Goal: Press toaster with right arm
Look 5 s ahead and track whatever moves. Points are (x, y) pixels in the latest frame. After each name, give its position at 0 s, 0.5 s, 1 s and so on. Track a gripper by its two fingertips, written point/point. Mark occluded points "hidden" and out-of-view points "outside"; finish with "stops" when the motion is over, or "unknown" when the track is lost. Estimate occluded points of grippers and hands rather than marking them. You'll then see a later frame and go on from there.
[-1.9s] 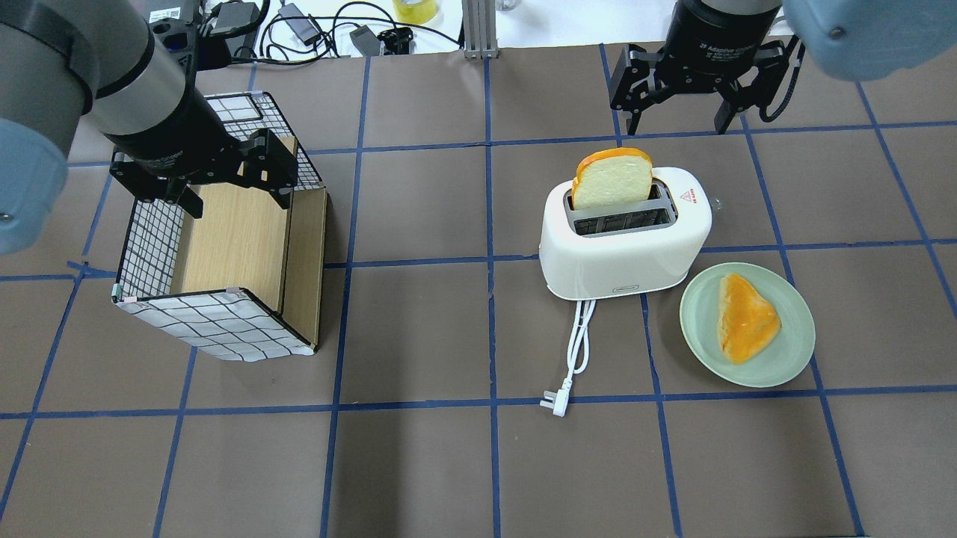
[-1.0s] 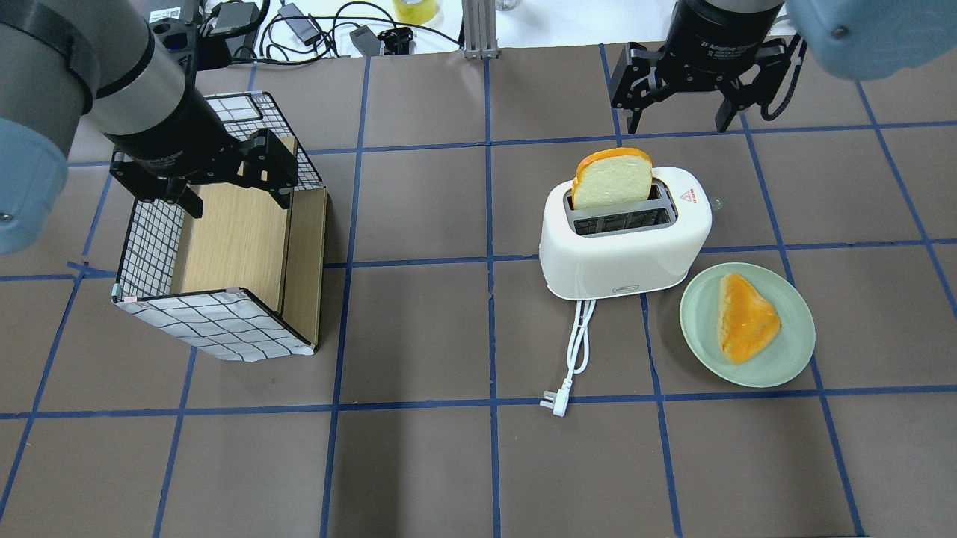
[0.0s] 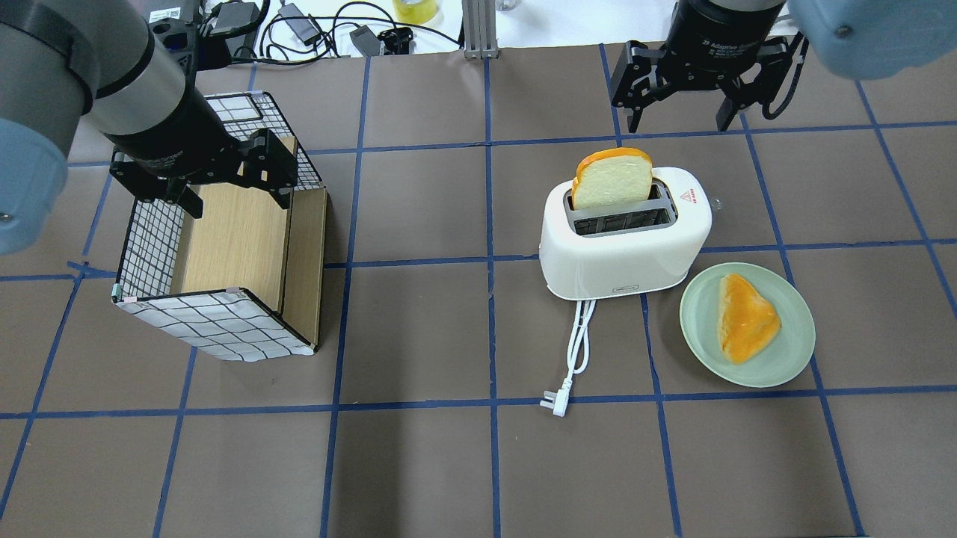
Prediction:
robot's right gripper: (634, 126)/(716, 125) (634, 125)/(716, 125) (634, 125)/(716, 125) (635, 126)/(717, 126) (651, 130)/(697, 130) (672, 130)/(672, 130) (722, 115)/(722, 115) (803, 109)/(803, 109) (772, 133)/(773, 133) (735, 164)/(735, 164) (724, 175)/(724, 175)

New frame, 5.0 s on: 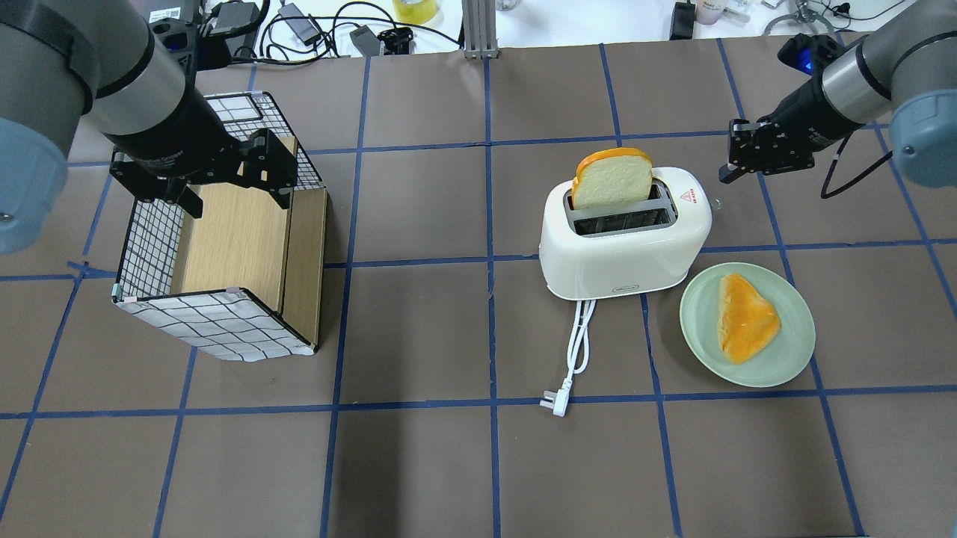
white bread slice with orange crust: (612, 184) (612, 184) (612, 184) (612, 184) (612, 184) (612, 192) (612, 200) (614, 207) stops
robot's right gripper: (724, 175)/(724, 176) (729, 177)/(729, 177) (722, 181)/(722, 181) (716, 185)/(716, 185) (713, 192)/(713, 192) (710, 199)/(710, 199) (707, 204)/(707, 205) (703, 212)/(703, 212) (702, 214)/(702, 214) (701, 215)/(701, 215) (707, 209)/(707, 209)

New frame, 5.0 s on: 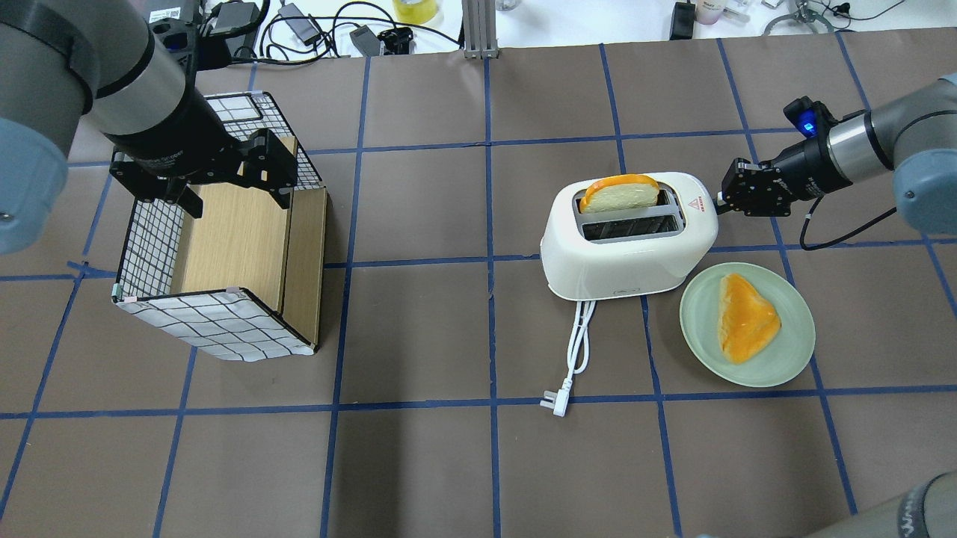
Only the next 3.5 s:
white bread slice with orange crust: (619, 206) (610, 184) stops
robot's right gripper: (707, 209)/(707, 209) (724, 196)/(724, 196) (749, 165)/(749, 165) (786, 131)/(786, 131) (748, 130)/(748, 130) (681, 141)/(683, 141) (647, 130)/(708, 125) (639, 128)/(720, 121)

